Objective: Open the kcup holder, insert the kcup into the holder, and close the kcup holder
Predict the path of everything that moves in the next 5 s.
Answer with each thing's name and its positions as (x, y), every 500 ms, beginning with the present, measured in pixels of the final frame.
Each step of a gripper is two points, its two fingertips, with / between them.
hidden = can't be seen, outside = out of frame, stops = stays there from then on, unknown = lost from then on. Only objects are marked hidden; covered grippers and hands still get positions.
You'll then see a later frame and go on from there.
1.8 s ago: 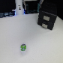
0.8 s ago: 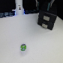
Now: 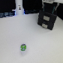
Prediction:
black k-cup drawer with gray handle: (47, 17) (47, 17) (47, 17) (47, 17) (47, 17) (47, 17) (47, 18) (47, 20) (46, 21) (46, 22) (46, 23)
robot gripper with teal fingertips: (44, 11)/(53, 13) (45, 15)/(53, 17) (44, 17)/(52, 20) (44, 17)/(51, 20) (44, 17)/(51, 20) (44, 18)/(50, 20) (43, 20)/(49, 22) (42, 23)/(49, 25) (41, 26)/(48, 28) (40, 27)/(48, 31) (39, 29)/(48, 34)

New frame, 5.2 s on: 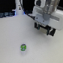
robot gripper with teal fingertips: (39, 30)/(47, 35) (33, 31)/(43, 39) (26, 34)/(34, 44) (19, 37)/(26, 50) (17, 42)/(22, 56) (17, 44)/(22, 58) (18, 43)/(22, 58) (20, 43)/(24, 58) (20, 45)/(24, 59) (21, 47)/(24, 58) (21, 46)/(24, 56)

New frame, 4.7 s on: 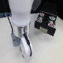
white k-cup with green lid: (23, 50) (24, 48) (29, 40) (35, 31) (41, 23) (46, 16) (49, 13) (48, 13) (47, 15) (47, 17) (47, 17)
robot gripper with teal fingertips: (21, 47)/(24, 58) (22, 45)/(25, 54) (26, 37)/(30, 45) (31, 29)/(37, 34) (37, 21)/(44, 24) (42, 15)/(49, 17) (45, 11)/(52, 13) (45, 12)/(52, 14) (44, 14)/(50, 16) (44, 16)/(50, 18) (44, 15)/(50, 17)

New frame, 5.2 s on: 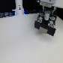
white k-cup with green lid: (47, 15) (47, 16) (47, 17) (47, 17) (47, 17) (48, 16) (47, 16) (47, 17) (47, 18) (46, 19) (46, 20)
robot gripper with teal fingertips: (44, 14)/(50, 16) (44, 15)/(50, 17) (44, 15)/(50, 17) (44, 16)/(50, 18) (44, 16)/(51, 18) (44, 15)/(51, 17) (44, 15)/(50, 17) (44, 16)/(50, 18) (44, 16)/(50, 18) (43, 17)/(50, 19) (43, 18)/(50, 20)

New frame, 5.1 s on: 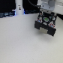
black k-cup drawer with gray handle: (46, 24) (46, 24) (46, 24) (46, 24) (46, 24) (46, 23) (46, 22) (47, 20) (47, 19) (47, 18) (47, 18)
robot gripper with teal fingertips: (43, 18)/(50, 20) (42, 19)/(51, 21) (41, 19)/(52, 22) (40, 26)/(52, 30) (38, 30)/(50, 34) (39, 31)/(50, 33) (42, 31)/(51, 32) (45, 28)/(54, 29) (47, 26)/(55, 25) (50, 23)/(57, 22) (52, 20)/(58, 19)

